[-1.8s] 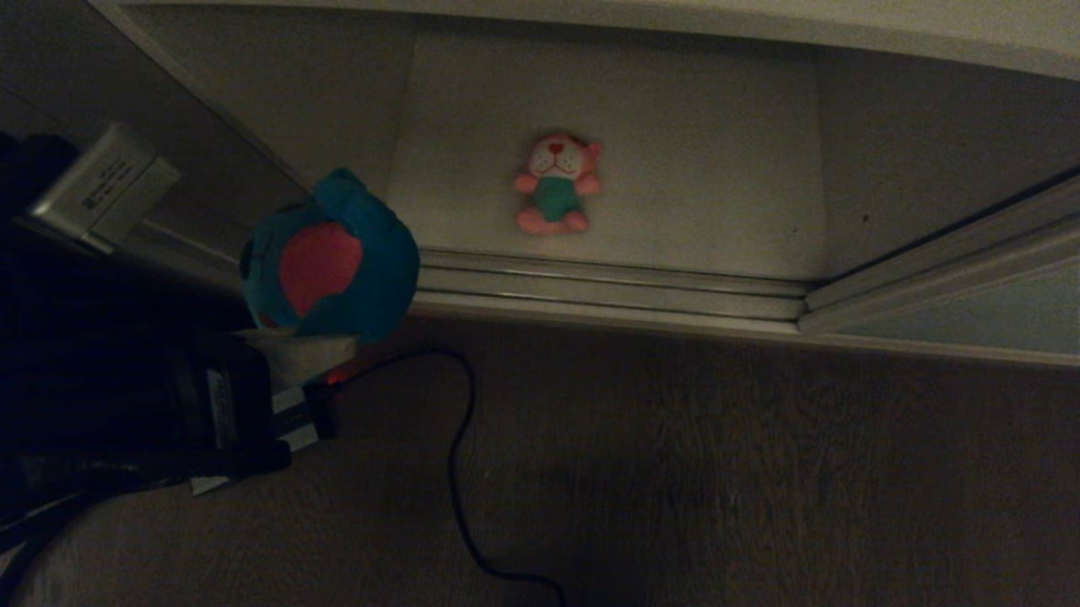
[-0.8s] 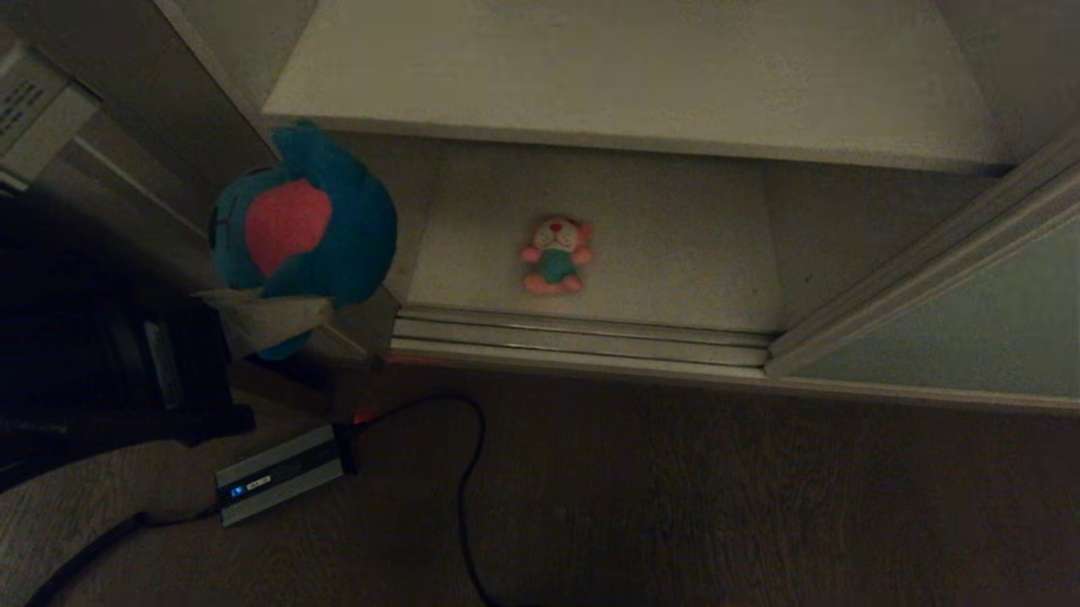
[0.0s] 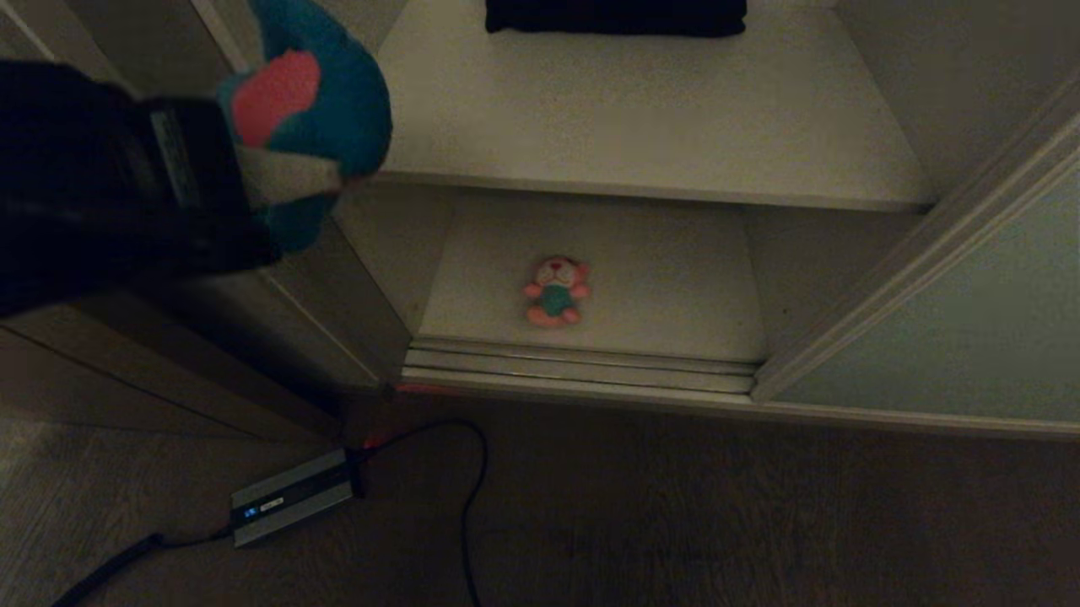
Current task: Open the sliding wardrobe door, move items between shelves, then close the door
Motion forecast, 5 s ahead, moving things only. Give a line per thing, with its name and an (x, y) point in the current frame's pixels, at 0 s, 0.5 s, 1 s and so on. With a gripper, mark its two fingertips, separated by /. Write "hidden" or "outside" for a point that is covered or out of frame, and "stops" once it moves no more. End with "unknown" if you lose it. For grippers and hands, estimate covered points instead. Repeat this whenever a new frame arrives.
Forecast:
blue plush toy with pink shirt: (305, 115) (335, 23) hidden (430, 59) (436, 76) (437, 84) (437, 84) (437, 84) (433, 76) (419, 44) (405, 12)
pink plush toy with green shirt: (555, 292) (555, 292) (555, 292) (555, 292) (555, 292) (555, 292) (555, 292) (555, 292) (555, 285) (555, 261) (555, 237)
left gripper: (343, 174)/(332, 138) outside outside (472, 81)/(442, 56) (496, 87)/(442, 52) (484, 39)/(433, 15) (406, 47)/(384, 29) (317, 186)/(309, 174) (279, 326)/(276, 316) (315, 365)/(312, 356) (350, 404)/(348, 396)

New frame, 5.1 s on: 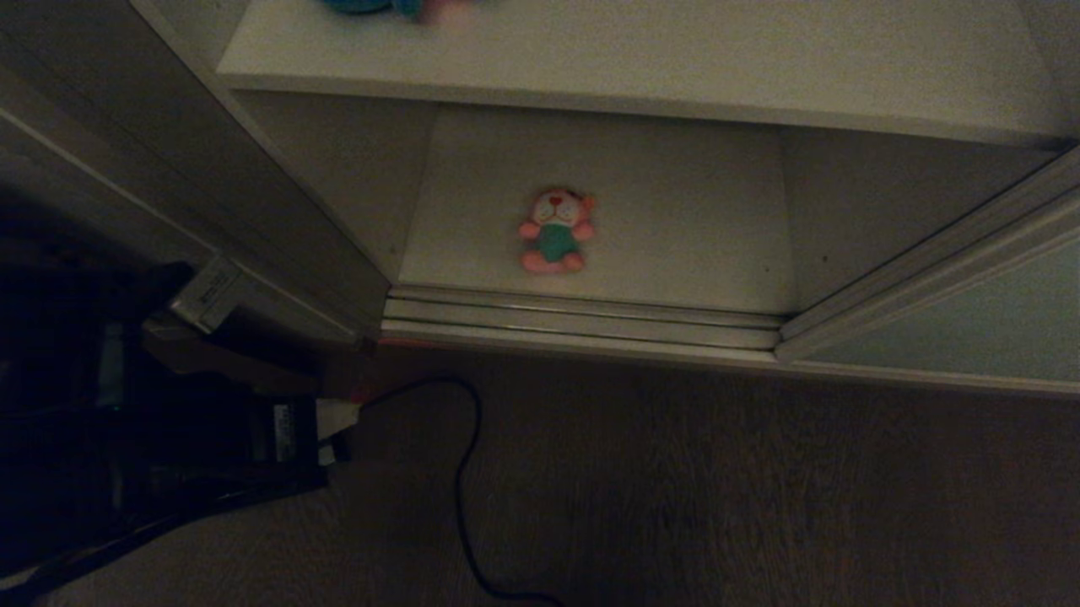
pink plush toy with green shirt: (555, 231) (556, 190) (558, 149) (559, 104) (559, 66) (559, 56) stops
frosted sliding wardrobe door: (975, 312) (981, 302) (987, 292) (993, 281) (997, 271) stops
left gripper: (359, 415)/(358, 406) (396, 405)/(394, 397) (433, 396)/(431, 387) (465, 388)/(463, 379) (496, 337)/(492, 329) (533, 232)/(525, 223) (532, 170)/(523, 161) (541, 140)/(531, 132) (556, 126)/(545, 118) (564, 112)/(553, 107) (560, 106)/(550, 103)

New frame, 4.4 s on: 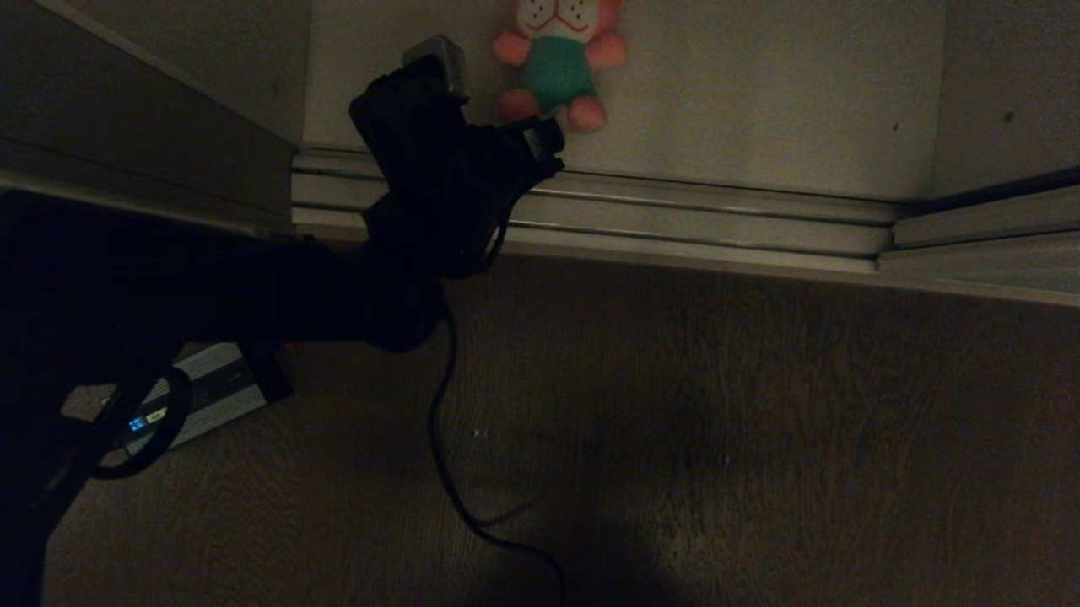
pink plush toy with green shirt: (559, 56) (557, 53) (564, 62) (553, 46) (556, 30) (575, 64) (569, 98) (544, 240) (535, 253) (536, 256) (543, 205)
frosted sliding wardrobe door: (999, 268) (999, 268) (999, 268) (999, 268) (999, 268) (999, 268) (995, 273) (990, 286) (983, 301) (979, 309) (975, 312)
left gripper: (565, 115)/(553, 110) (560, 104)/(550, 100) (559, 116)/(548, 113) (542, 103)/(532, 98) (546, 65)/(536, 59) (561, 95)/(553, 83) (547, 123)/(540, 109) (510, 262)/(506, 245) (490, 272)/(487, 255) (485, 279)/(482, 262) (483, 248)/(478, 231)

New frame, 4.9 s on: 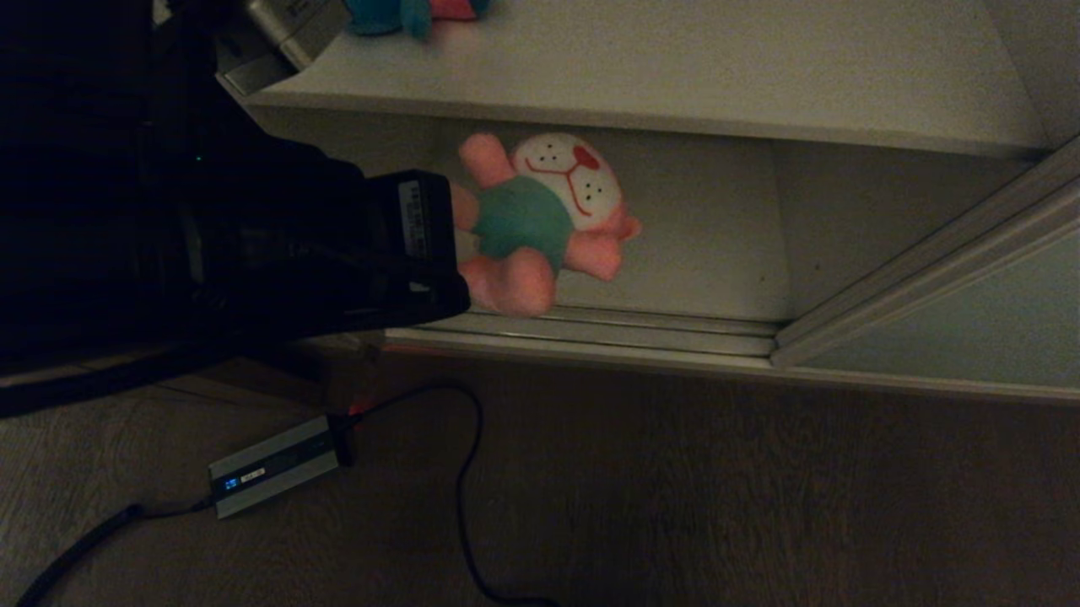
blue plush toy with pink shirt: (410, 8) (419, 39) (425, 61) hidden (425, 61) (425, 61) (425, 61) hidden hidden (425, 61) (425, 61)
pink plush toy with green shirt: (540, 221) (564, 105) (588, 20) (600, 32) (596, 62) (594, 62) (576, 62) (558, 66) stops
left gripper: (483, 248)/(478, 231) outside outside (605, 48)/(596, 36) (594, 99)/(582, 87) (598, 106)/(568, 86) (591, 105)/(539, 76) (576, 42)/(525, 23) (477, 78)/(450, 66) (305, 219)/(301, 207) outside

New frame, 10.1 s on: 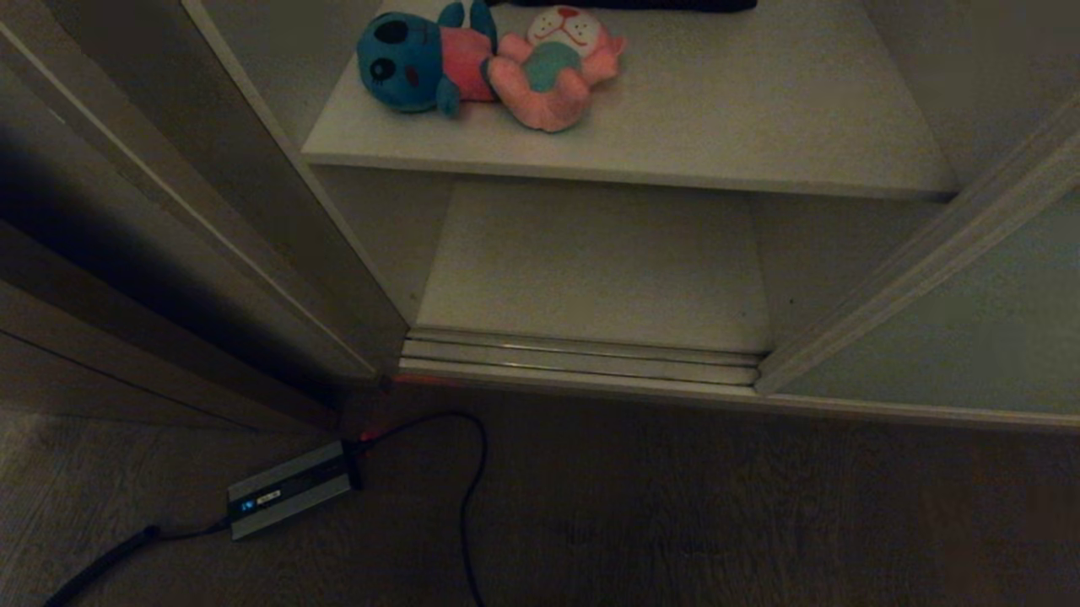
frosted sliding wardrobe door: (969, 315) (969, 315) (951, 282) (931, 248) (899, 230) (867, 211) (845, 204) (834, 203) stops
right gripper: outside outside outside (1018, 106)/(1022, 94) (1029, 172)/(1033, 159) (1039, 238)/(1044, 225) (1030, 267)/(1035, 254) outside outside outside outside

